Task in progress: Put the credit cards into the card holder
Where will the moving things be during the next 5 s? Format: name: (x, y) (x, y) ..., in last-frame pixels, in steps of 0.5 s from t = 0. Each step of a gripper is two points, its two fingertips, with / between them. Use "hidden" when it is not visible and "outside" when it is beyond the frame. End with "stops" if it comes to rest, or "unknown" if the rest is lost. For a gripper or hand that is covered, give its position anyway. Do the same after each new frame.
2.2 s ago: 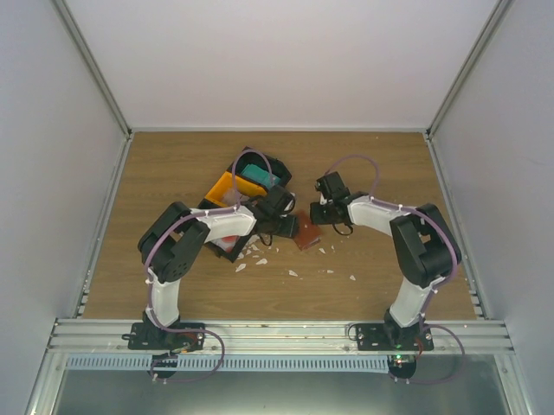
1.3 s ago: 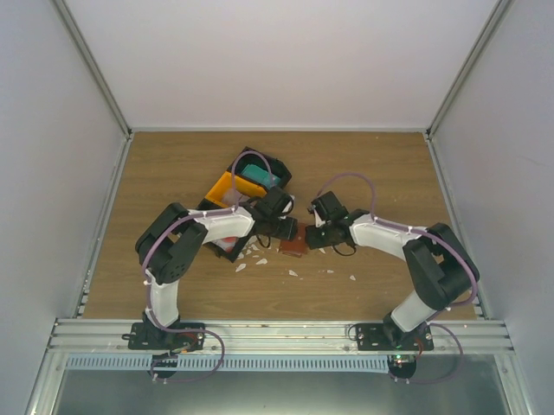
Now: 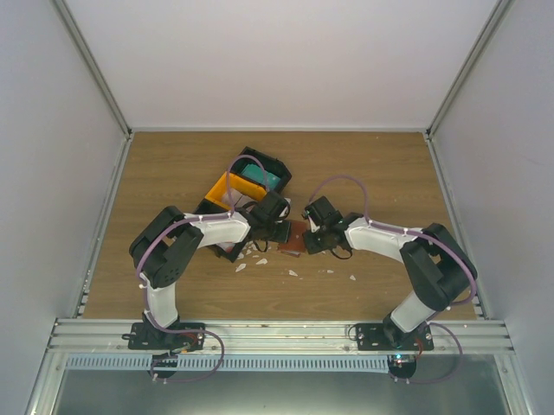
robot's left gripper: (282, 232)/(289, 233) (283, 231)/(289, 232) (283, 232)/(291, 234) (278, 236)/(291, 239) (283, 242)/(293, 245) (287, 247)/(297, 248) (287, 247)/(297, 248) (286, 247)/(297, 248) (277, 247)/(292, 247) (281, 245)/(293, 245) (285, 243)/(294, 243)
robot's right gripper: (306, 244)/(315, 241) (311, 241)/(321, 238) (321, 234)/(333, 234) (312, 234)/(323, 235) (308, 232)/(318, 233) (319, 235)/(324, 236) (321, 234)/(324, 234) (323, 234)/(324, 234) (314, 236)/(314, 236) (306, 235)/(306, 235) (303, 241)/(303, 240)

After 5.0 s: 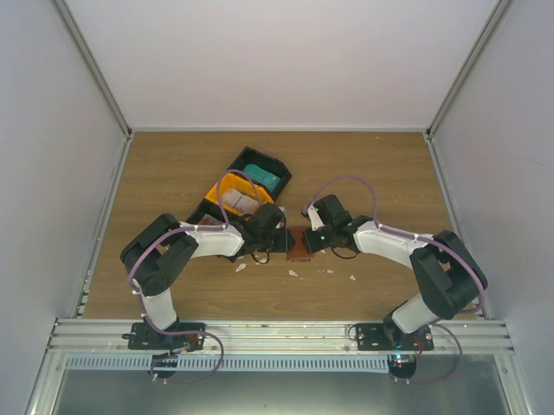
robot's right gripper: (303, 241)/(303, 240) (302, 239)/(302, 239) (304, 239)/(305, 239) (303, 239)/(303, 239) (304, 241)/(304, 241) (304, 238)/(307, 237) (310, 233)/(314, 232) (312, 241)/(315, 240) (309, 242)/(313, 241) (306, 242)/(316, 240) (304, 242)/(316, 238)

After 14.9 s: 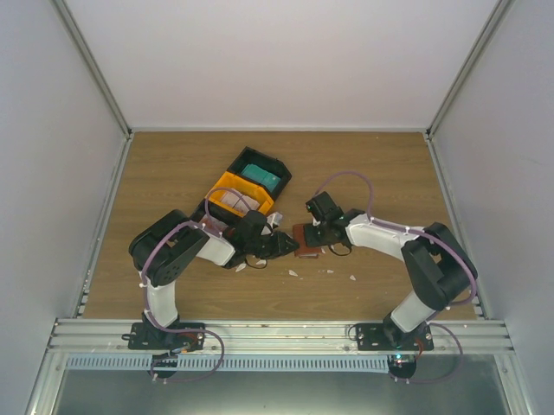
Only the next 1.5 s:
robot's left gripper: (293, 249)/(298, 247) (286, 246)/(294, 245) (249, 211)/(274, 213) (172, 187)/(206, 188)
robot's right gripper: (310, 238)/(312, 237) (310, 230)/(317, 229) (344, 192)/(371, 192) (391, 198)/(431, 203)

